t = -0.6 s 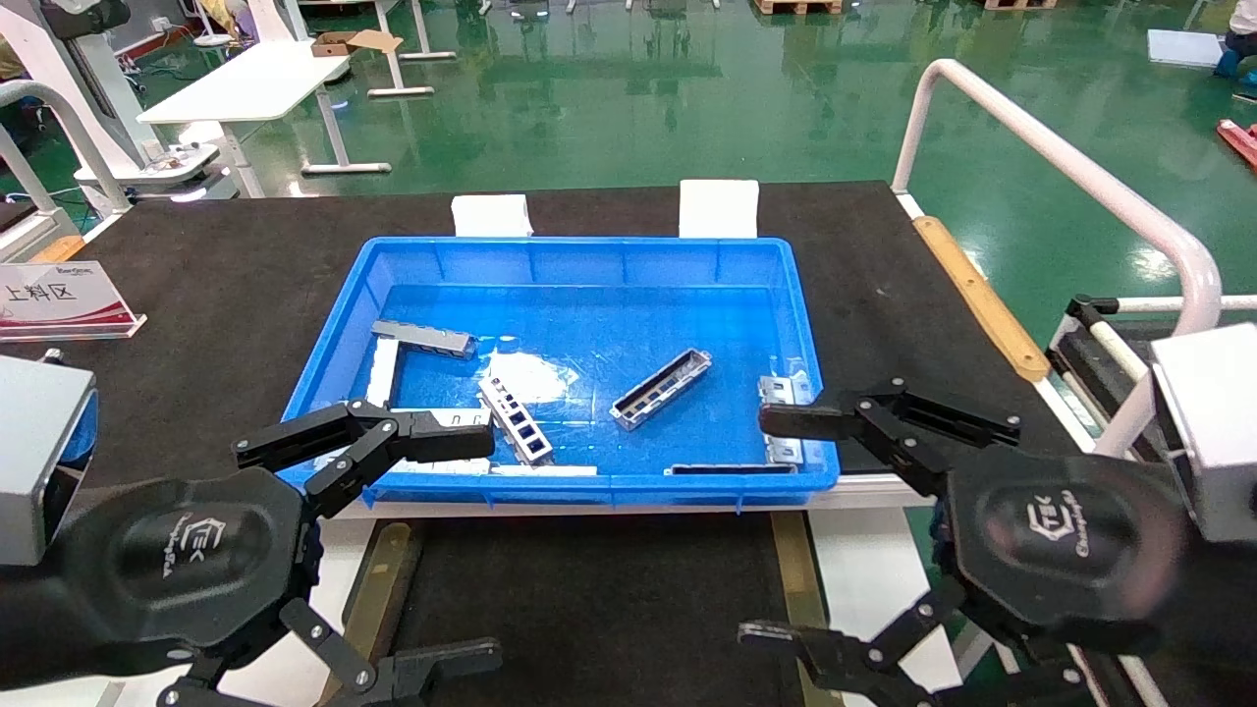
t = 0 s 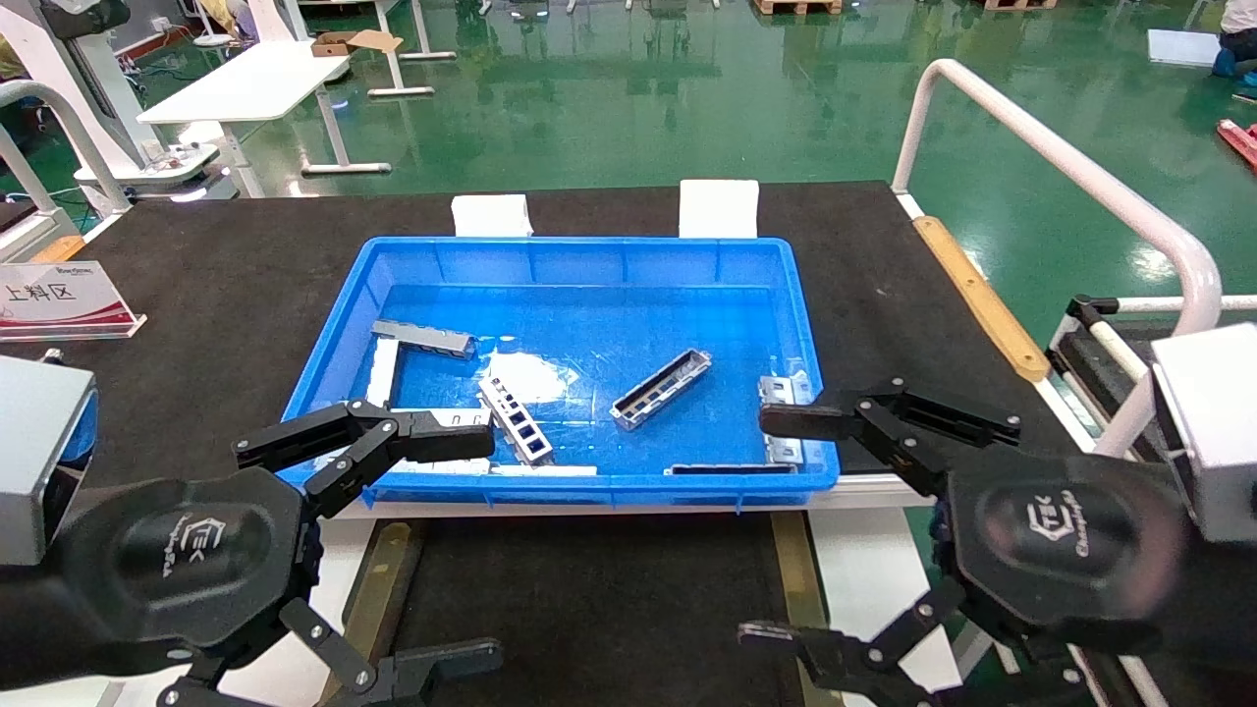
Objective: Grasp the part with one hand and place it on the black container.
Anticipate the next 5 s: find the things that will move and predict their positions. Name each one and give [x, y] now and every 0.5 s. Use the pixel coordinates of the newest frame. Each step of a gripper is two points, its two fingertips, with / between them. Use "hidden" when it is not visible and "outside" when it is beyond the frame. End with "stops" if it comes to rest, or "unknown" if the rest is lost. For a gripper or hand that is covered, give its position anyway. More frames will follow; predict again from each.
gray metal channel part: [660, 389] [660, 389] [660, 389] [660, 389] [660, 389] [660, 389] [658, 382] [673, 376] [719, 388] [699, 601] [631, 635]
robot's left gripper: [421, 629]/[431, 449] [487, 521]/[470, 393] [608, 412]/[570, 336] [677, 383]/[632, 327] [674, 397]/[628, 347] [667, 406]/[625, 365] [652, 398]/[627, 376] [666, 339]/[654, 327] [690, 381]/[681, 360] [663, 646]/[654, 621] [627, 629]/[613, 620]
robot's right gripper: [768, 605]/[778, 439] [768, 605]/[778, 439] [768, 605]/[778, 439] [768, 605]/[778, 439] [768, 604]/[777, 440] [758, 588]/[768, 449] [743, 552]/[750, 474] [739, 522]/[741, 499] stops

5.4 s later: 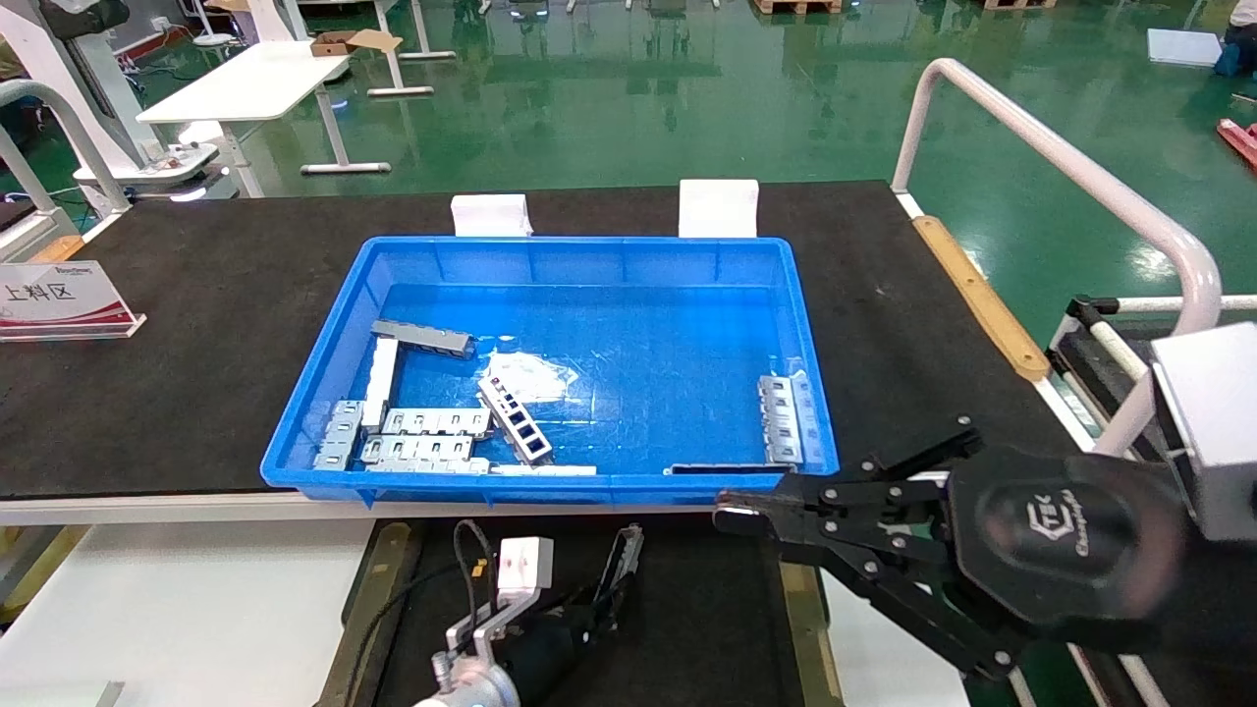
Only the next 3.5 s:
robot's left gripper: [621, 583]/[606, 582] [620, 582]/[606, 583] [625, 589]/[608, 591] [637, 589]/[604, 585] [637, 638]/[587, 599] [596, 672]/[554, 591] [566, 637]/[529, 532] [559, 573]/[520, 456]
robot's right gripper: [739, 514]/[740, 506] [739, 514]/[740, 506] [739, 520]/[741, 501] [742, 548]/[749, 477] [756, 586]/[766, 450] [767, 603]/[777, 440] stops

